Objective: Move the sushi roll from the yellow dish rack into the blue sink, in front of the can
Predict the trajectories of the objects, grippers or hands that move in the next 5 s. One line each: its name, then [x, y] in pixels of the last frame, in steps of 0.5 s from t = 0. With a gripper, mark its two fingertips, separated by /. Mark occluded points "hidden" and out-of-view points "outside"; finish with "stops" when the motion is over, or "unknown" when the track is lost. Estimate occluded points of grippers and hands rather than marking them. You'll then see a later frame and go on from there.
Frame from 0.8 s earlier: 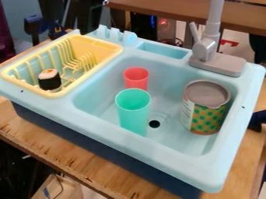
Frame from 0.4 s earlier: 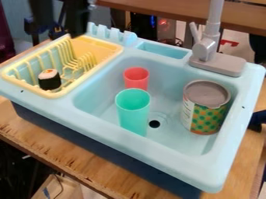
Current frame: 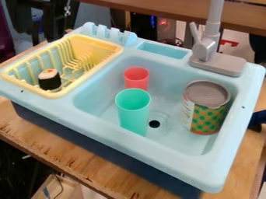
sushi roll: [50, 79] [50, 79] [50, 79] [50, 79] [50, 79] [60, 65] [76, 42] [104, 26] [165, 59] [181, 106] [170, 130]
black robot gripper: [24, 33]/[53, 40] [25, 48]/[56, 54] [27, 63]/[60, 67] [25, 75]/[61, 75] [31, 82]/[67, 81] [44, 70]/[77, 71] [60, 47]/[89, 50] [87, 31]/[114, 36] [147, 63]/[178, 69] [162, 107]/[189, 118] [153, 129]/[177, 143]

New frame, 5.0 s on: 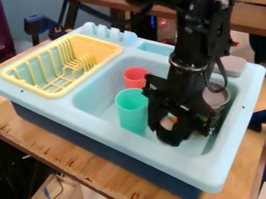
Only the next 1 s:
sushi roll: [170, 130] [176, 139] [177, 143]
black robot gripper: [153, 129]/[177, 143] [157, 133]/[185, 146] [154, 108]/[188, 127]

